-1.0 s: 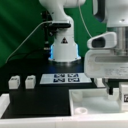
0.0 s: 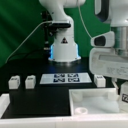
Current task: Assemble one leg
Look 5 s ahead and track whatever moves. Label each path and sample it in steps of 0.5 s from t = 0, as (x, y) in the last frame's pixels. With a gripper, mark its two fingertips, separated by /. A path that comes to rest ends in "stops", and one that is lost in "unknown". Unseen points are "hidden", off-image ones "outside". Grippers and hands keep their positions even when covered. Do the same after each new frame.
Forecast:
gripper: (123, 95)/outside (127, 95)/outside (118, 95)/outside (112, 98)/outside (119, 98)/outside (118, 98)/outside (121, 96)/(122, 100) (124, 93)/outside (119, 95)/outside (112, 99)/outside (118, 98)/outside

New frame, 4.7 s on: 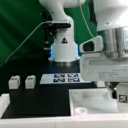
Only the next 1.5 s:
gripper: (118, 99)/outside (121, 96)/(127, 100) (123, 96)/(119, 100) (126, 89)/outside

